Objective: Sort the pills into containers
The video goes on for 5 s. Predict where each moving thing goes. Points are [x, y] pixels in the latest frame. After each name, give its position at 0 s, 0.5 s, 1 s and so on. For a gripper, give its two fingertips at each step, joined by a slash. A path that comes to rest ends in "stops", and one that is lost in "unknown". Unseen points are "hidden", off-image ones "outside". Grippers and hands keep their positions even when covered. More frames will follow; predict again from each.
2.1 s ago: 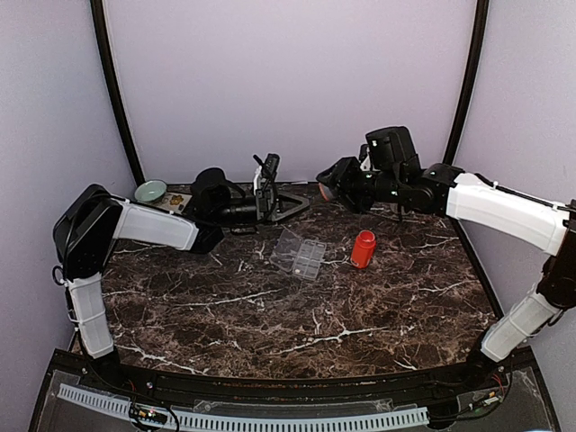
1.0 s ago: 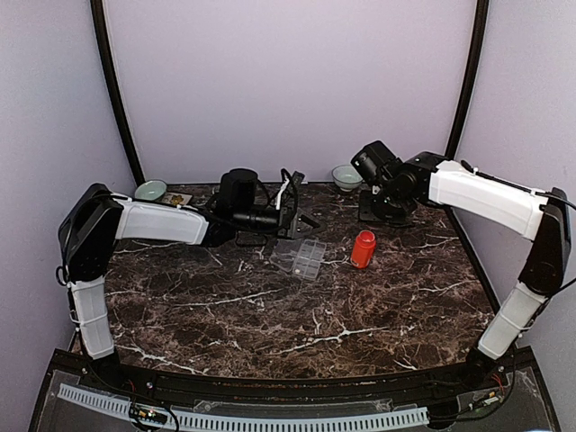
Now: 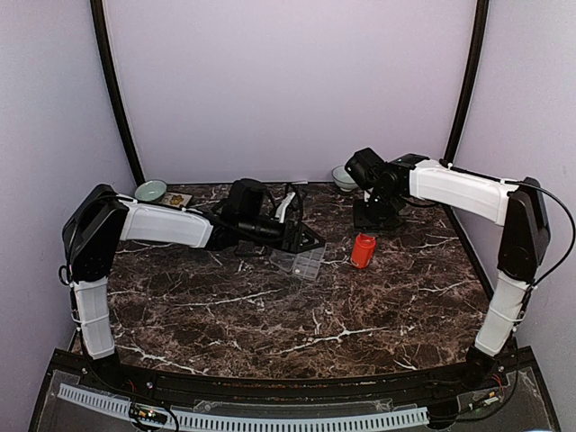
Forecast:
robot's right gripper: [360, 227]/[379, 227] [359, 232]/[378, 232] [359, 234]/[378, 234] [359, 233]/[378, 232] [359, 231]/[377, 231] [359, 235]/[378, 235] [357, 237]/[379, 237] [356, 239]/[379, 238] [356, 242]/[379, 242] [355, 243]/[375, 243] [355, 243]/[374, 243]

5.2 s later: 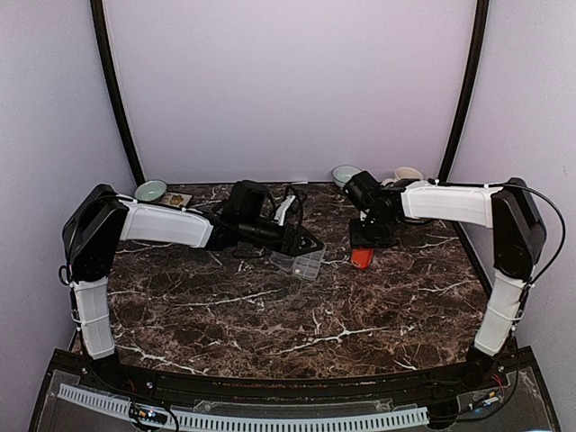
orange pill bottle: [363, 250] [364, 250] [360, 245] [347, 234] [328, 228] [317, 236] [314, 238] stops
robot's left gripper: [311, 245]/[322, 247] [310, 246]/[321, 249] [305, 245]/[318, 252] [305, 236]/[317, 250] [307, 229]/[319, 247] [309, 226]/[321, 246] stops
robot's right gripper: [355, 243]/[374, 243] [356, 244]/[374, 243] [354, 242]/[372, 240] [337, 224]/[357, 222] [318, 218]/[338, 215] [308, 227]/[329, 223] [306, 229]/[327, 224] [303, 233]/[324, 229] [301, 233]/[323, 229] stops

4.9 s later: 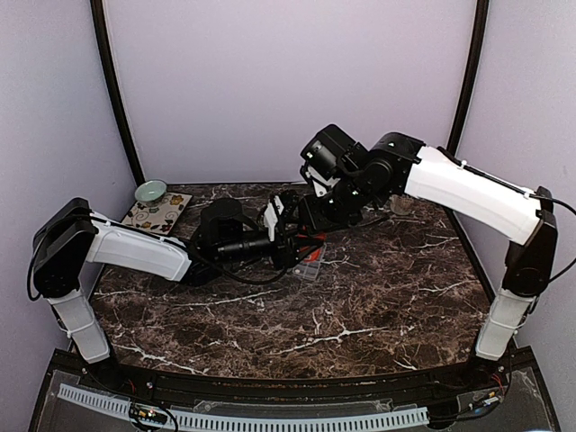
robot's left gripper: [312, 226]/[322, 243] [311, 223]/[321, 240] [311, 221]/[321, 238] [310, 222]/[320, 239] [310, 222]/[320, 239] [310, 222]/[320, 239] [309, 223]/[319, 240] [311, 227]/[318, 245] [313, 239]/[318, 256] [318, 233]/[321, 249] [320, 235]/[322, 251]
robot's right gripper: [300, 230]/[322, 225] [296, 228]/[322, 222] [294, 226]/[322, 221] [294, 226]/[323, 221] [298, 223]/[328, 218] [302, 226]/[332, 221] [315, 217]/[344, 212] [319, 223]/[344, 213] [309, 219]/[332, 209] [310, 223]/[333, 212] [312, 218]/[333, 208]

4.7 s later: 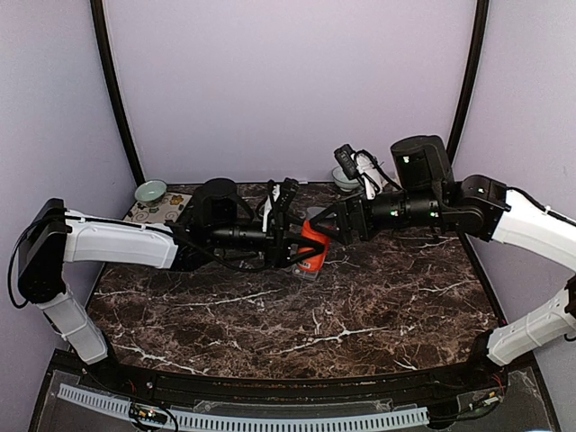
orange pill bottle: [313, 244] [315, 244] [317, 240] [317, 240] [318, 240] [318, 241] [319, 241] [319, 241] [320, 241] [321, 240] [323, 235]
grey bottle cap: [318, 216] [320, 215] [321, 211] [322, 211] [322, 211] [323, 211] [324, 212] [325, 211] [325, 211] [326, 209] [328, 205]
robot's left gripper: [319, 233]/[322, 249] [322, 229]/[324, 245] [323, 229]/[325, 244] [324, 229]/[325, 244] [324, 230]/[325, 246] [326, 229]/[326, 244] [326, 230]/[326, 245] [326, 230]/[326, 245] [326, 230]/[326, 245] [327, 228]/[328, 242] [330, 225]/[332, 238]
robot's right gripper: [311, 223]/[334, 212] [312, 219]/[333, 209] [314, 218]/[333, 209] [314, 219]/[331, 210] [314, 215]/[330, 207] [312, 218]/[326, 210] [312, 218]/[325, 211] [314, 213]/[327, 207] [315, 213]/[326, 208] [316, 211]/[326, 206] [319, 207]/[330, 202]

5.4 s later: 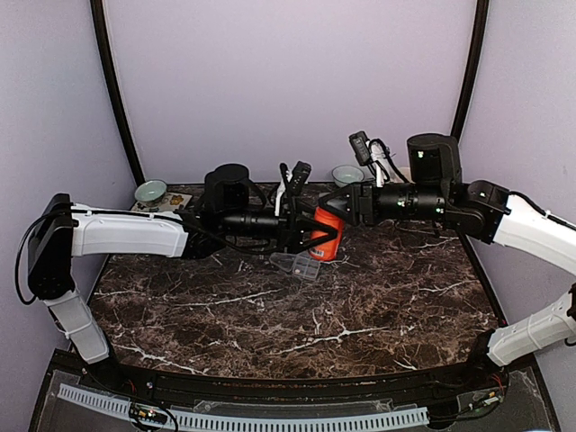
orange pill bottle: [326, 232] [326, 228] [322, 222] [320, 214] [326, 214] [330, 216] [330, 217] [329, 217] [318, 213] stops
grey bottle cap: [330, 202] [329, 200] [324, 197] hidden hidden [330, 190] [331, 188] [330, 186] [320, 181] stops
robot's left gripper: [332, 221]/[336, 233] [329, 216]/[338, 230] [321, 212]/[335, 226] [321, 201]/[336, 214] [328, 197]/[342, 214] [333, 201]/[345, 218] [333, 202]/[344, 219] [331, 202]/[339, 218] [324, 199]/[327, 213] [324, 205]/[322, 218] [325, 208]/[322, 220]
robot's right gripper: [320, 203]/[333, 199] [317, 200]/[334, 198] [312, 197]/[332, 197] [307, 191]/[334, 191] [307, 190]/[337, 189] [319, 191]/[348, 189] [321, 192]/[349, 188] [323, 190]/[350, 184] [330, 184]/[354, 178] [323, 188]/[344, 181] [318, 185]/[336, 178]

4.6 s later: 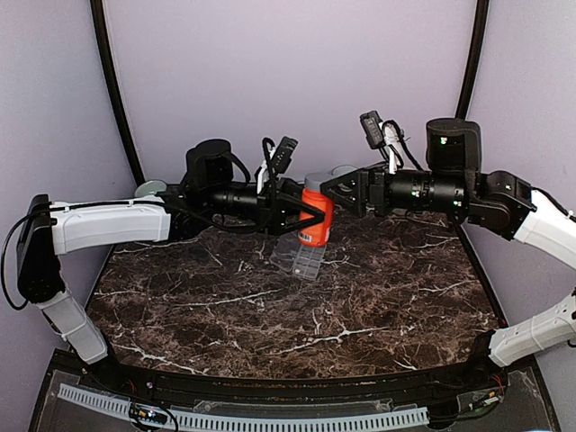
orange pill bottle: [316, 215] [316, 216] [317, 217] [316, 216] [317, 212] [321, 209] [322, 206] [323, 202] [327, 197] [328, 198] [331, 199]
robot's left gripper: [324, 205]/[322, 218] [326, 208]/[322, 220] [327, 208]/[323, 220] [326, 209]/[322, 221] [325, 204]/[325, 215] [327, 199]/[333, 212] [323, 195]/[336, 209] [324, 191]/[338, 204] [327, 184]/[342, 199] [330, 186]/[344, 201] [332, 188]/[346, 203]
robot's right gripper: [322, 187]/[343, 180] [316, 185]/[334, 178] [312, 184]/[326, 178] [310, 185]/[323, 180] [309, 181]/[323, 177] [311, 180]/[330, 176] [309, 180]/[332, 177] [307, 177]/[336, 174] [304, 173]/[338, 170] [305, 176]/[341, 172] [308, 178]/[343, 173]

